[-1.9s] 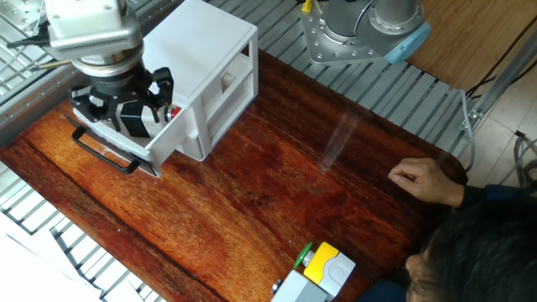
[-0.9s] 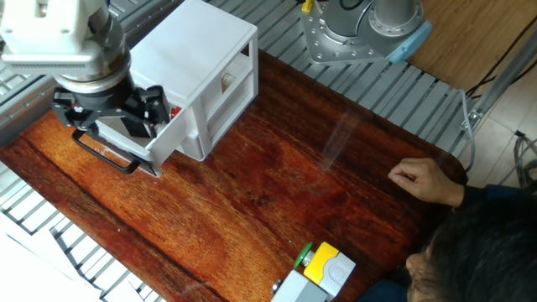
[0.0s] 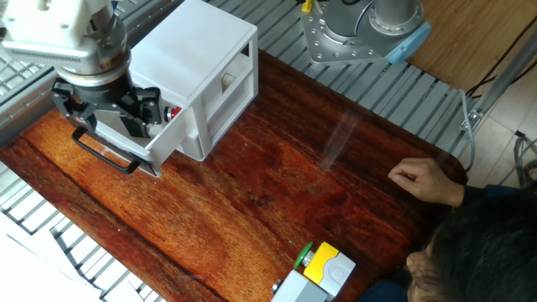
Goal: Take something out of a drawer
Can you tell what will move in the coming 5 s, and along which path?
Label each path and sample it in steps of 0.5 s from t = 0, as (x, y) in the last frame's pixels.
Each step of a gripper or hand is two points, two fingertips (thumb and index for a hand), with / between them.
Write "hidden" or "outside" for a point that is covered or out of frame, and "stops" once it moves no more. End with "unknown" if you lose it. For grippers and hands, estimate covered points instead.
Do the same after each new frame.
gripper: (144, 128)/(97, 123) (147, 124)/(99, 120) (147, 125)/(99, 120) (149, 128)/(102, 122) (151, 124)/(104, 118) (157, 113)/(113, 108) (158, 110)/(115, 106) (160, 111)/(117, 107) (160, 112)/(118, 108) stops

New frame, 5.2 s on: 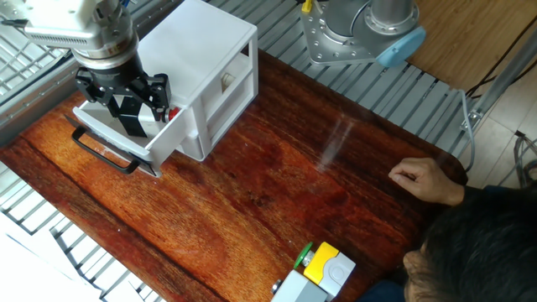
black and white switch box with red button: (146, 117) (144, 116) (140, 117) (135, 123) (132, 125) (130, 126) (131, 117) (130, 110) (138, 108) (174, 115) (204, 138)
human hand on the right: (393, 178)/(389, 174) (393, 178)/(389, 174) (393, 178)/(389, 174) (393, 178)/(389, 174) (393, 178)/(389, 174) (393, 178)/(389, 174) (393, 178)/(389, 174) (394, 175)/(389, 172) (402, 166)/(391, 164) (407, 164)/(400, 166) (409, 162)/(403, 167)
gripper: (154, 114)/(122, 111) (140, 112)/(137, 112) (135, 112)/(135, 112) (128, 120)/(127, 120) (123, 127)/(122, 127) (123, 124)/(122, 124) (126, 114)/(125, 114) (121, 106)/(121, 106) (130, 101)/(130, 101) (164, 99)/(163, 99) (198, 114)/(197, 114)

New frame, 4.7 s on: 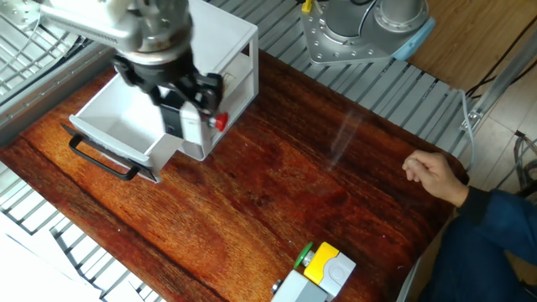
black and white switch box with red button: (190, 118) (214, 150) (212, 188) (208, 208) (201, 217) (199, 221) (196, 226) (195, 228) (195, 229) (196, 230) (199, 234)
gripper: (181, 103)/(180, 103) (209, 135)/(209, 135) (202, 178)/(202, 178) (199, 204)/(198, 203) (192, 214)/(191, 213) (190, 220)/(190, 219) (191, 227)/(186, 225) (192, 229)/(181, 224) (195, 230)/(176, 223) (201, 232)/(172, 222) (206, 234)/(170, 223)

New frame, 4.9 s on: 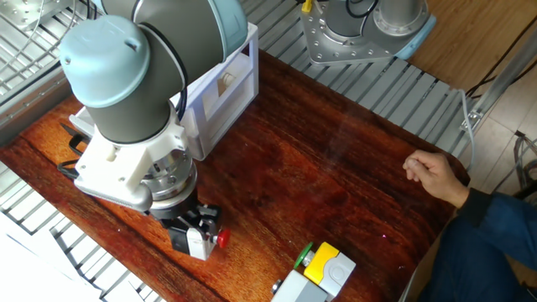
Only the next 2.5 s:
black and white switch box with red button: (198, 232) (201, 238) (203, 244) stops
gripper: (205, 234)/(171, 223) (210, 235)/(170, 222) (189, 218)/(188, 217) (184, 145)/(184, 145) (188, 99)/(187, 99) (193, 93)/(192, 93)

